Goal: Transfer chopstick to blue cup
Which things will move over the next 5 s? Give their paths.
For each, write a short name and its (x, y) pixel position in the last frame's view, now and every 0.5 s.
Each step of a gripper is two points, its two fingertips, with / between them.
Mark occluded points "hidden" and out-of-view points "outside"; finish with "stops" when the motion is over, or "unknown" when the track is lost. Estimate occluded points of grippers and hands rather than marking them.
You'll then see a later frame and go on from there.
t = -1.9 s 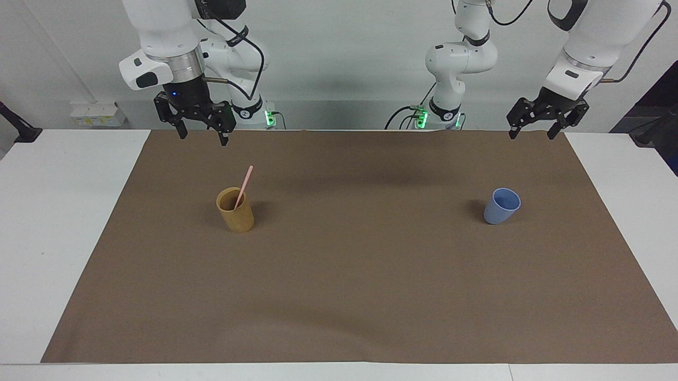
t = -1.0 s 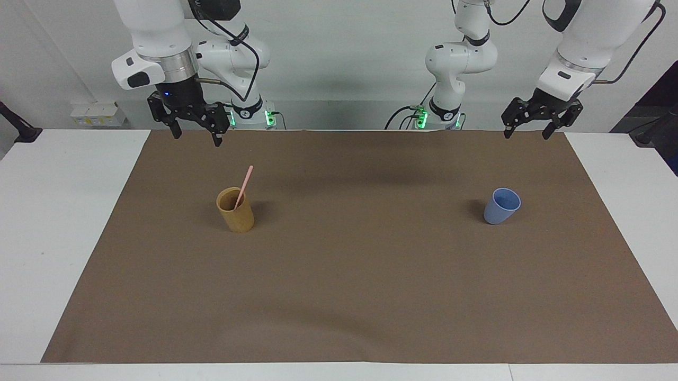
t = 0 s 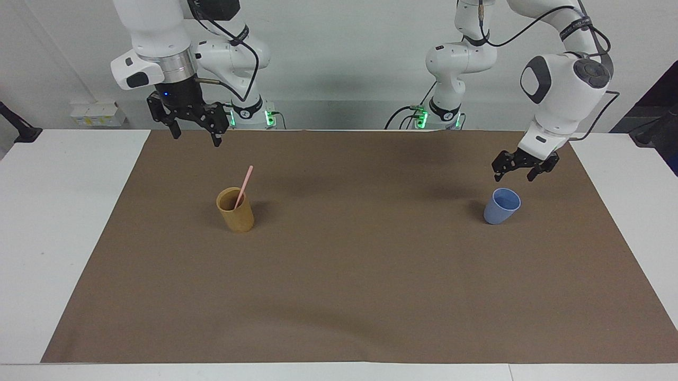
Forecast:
blue cup: (502, 206) (502, 206) (498, 205) (479, 203) (392, 196) (390, 207) stops
robot's left gripper: (507, 192)/(536, 192) (505, 200)/(530, 200) (513, 202)/(515, 202) (458, 198)/(459, 198) (402, 192)/(404, 192) (401, 205)/(402, 205) (394, 202)/(413, 199) (445, 175)/(477, 173) (512, 161)/(547, 162) (515, 149)/(551, 150) (508, 146)/(544, 148)
robot's right gripper: (179, 136)/(217, 143) (173, 136)/(210, 144) (173, 136)/(210, 144) (168, 136)/(204, 145) (168, 137)/(205, 145) (168, 137)/(205, 145) (168, 137)/(205, 145) (168, 137)/(205, 145) (169, 137)/(206, 145) (183, 146)/(220, 153) (225, 165)/(259, 170)

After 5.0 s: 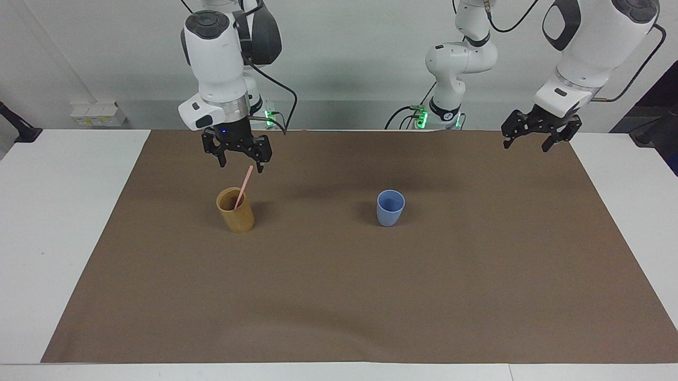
pink chopstick: (242, 194) (242, 194) (242, 194) (242, 194) (243, 197) (240, 194) (237, 179) (253, 156) (279, 145) (292, 145) (350, 149)
robot's left gripper: (508, 146)/(544, 148) (500, 143)/(537, 146) (493, 142)/(529, 145) (499, 142)/(535, 145) stops
robot's right gripper: (226, 166)/(260, 171) (239, 170)/(271, 176) (237, 164)/(264, 170) (241, 167)/(255, 171) (247, 170)/(250, 170) (241, 165)/(244, 166) (233, 148)/(236, 148) (243, 116)/(246, 117) (276, 104)/(279, 104) (341, 106)/(344, 107) (384, 120)/(387, 121)

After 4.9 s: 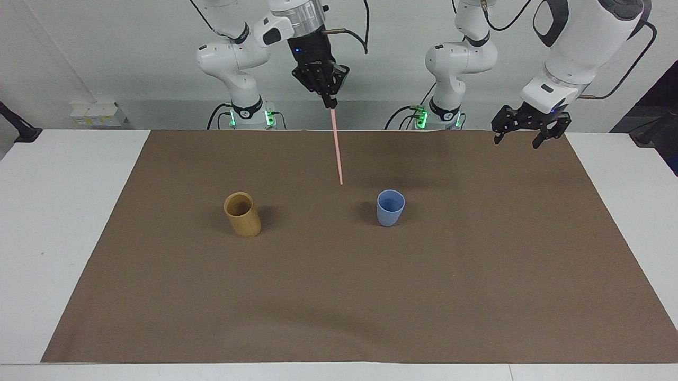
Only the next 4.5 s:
pink chopstick: (337, 145) (392, 162) (394, 181) (391, 186) stops
robot's right gripper: (379, 118)/(382, 118) (393, 131)/(396, 132) (393, 149)/(396, 149) (390, 156)/(393, 157) (379, 152)/(402, 159) (336, 161)/(366, 170) (253, 139)/(287, 145) (199, 129)/(235, 132) (187, 130)/(226, 133) (187, 130)/(226, 133)

